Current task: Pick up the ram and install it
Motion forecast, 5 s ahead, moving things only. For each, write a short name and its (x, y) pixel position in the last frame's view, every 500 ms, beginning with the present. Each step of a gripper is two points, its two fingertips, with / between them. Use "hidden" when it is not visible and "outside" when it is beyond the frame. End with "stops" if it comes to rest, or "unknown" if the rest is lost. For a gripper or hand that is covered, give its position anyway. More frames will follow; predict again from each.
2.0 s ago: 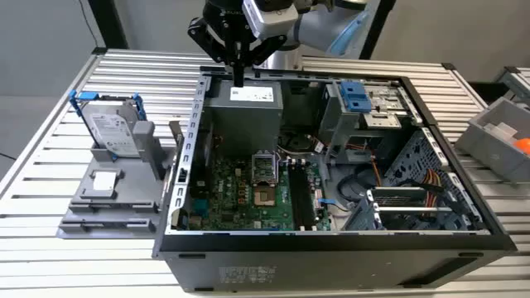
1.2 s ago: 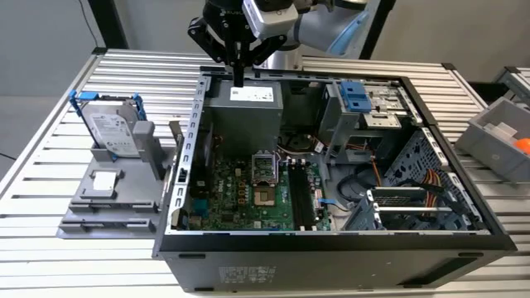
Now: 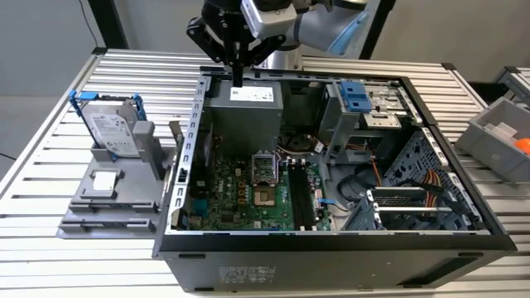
gripper: (239, 83)/(239, 83) (238, 83)/(238, 83) (237, 83)/(237, 83) (236, 83)/(236, 83) (235, 83)/(235, 83) (233, 83)/(233, 83) (230, 83)/(230, 83) (227, 83)/(227, 83) (223, 83)/(223, 83) (217, 82)/(217, 82) (209, 82)/(209, 82)

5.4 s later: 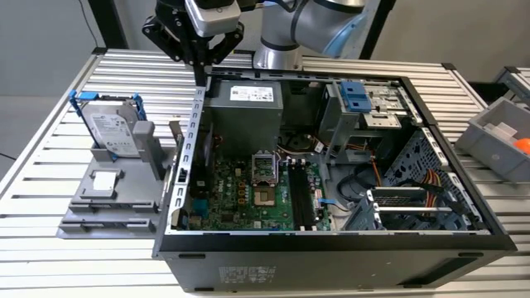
gripper: (203, 82)/(203, 82) (196, 83)/(196, 83) (188, 83)/(188, 83) (182, 83)/(182, 83) (177, 83)/(177, 83) (172, 83)/(172, 83) (167, 83)/(167, 83) (161, 82)/(161, 82) (156, 82)/(156, 82) (151, 82)/(151, 82) (146, 82)/(146, 82)

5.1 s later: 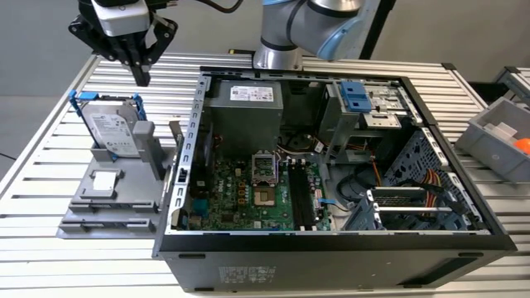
gripper: (145, 82)/(145, 82) (140, 82)/(140, 82) (133, 81)/(133, 81) (125, 80)/(125, 80) (116, 80)/(116, 80) (110, 79)/(110, 79) (104, 79)/(104, 79) (99, 79)/(99, 79) (95, 79)/(95, 79) (92, 79)/(92, 79) (90, 79)/(90, 79)

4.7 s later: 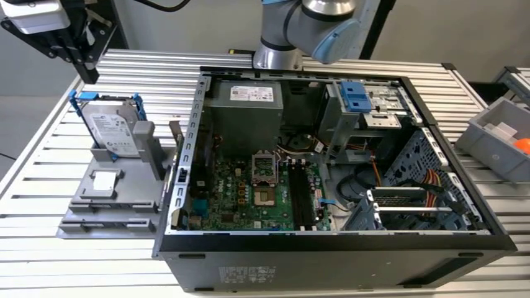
gripper: (92, 79)/(92, 79) (88, 79)/(88, 79) (85, 79)/(85, 79) (81, 82)/(81, 82) (78, 86)/(78, 86) (74, 90)/(74, 90) (72, 95)/(72, 95) (68, 99)/(68, 99) (65, 105)/(65, 105) (61, 110)/(61, 110) (58, 115)/(58, 115)

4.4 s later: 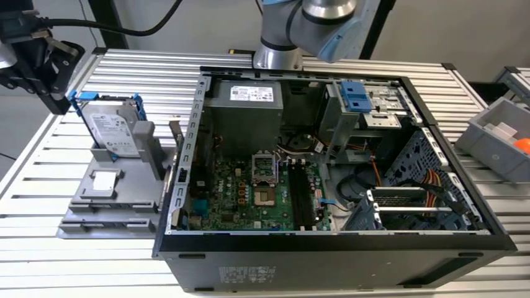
gripper: (62, 109)/(62, 109) (59, 114)/(59, 114) (55, 119)/(55, 119) (52, 125)/(52, 125) (48, 131)/(48, 131) (45, 135)/(45, 135) (43, 139)/(43, 139) stops

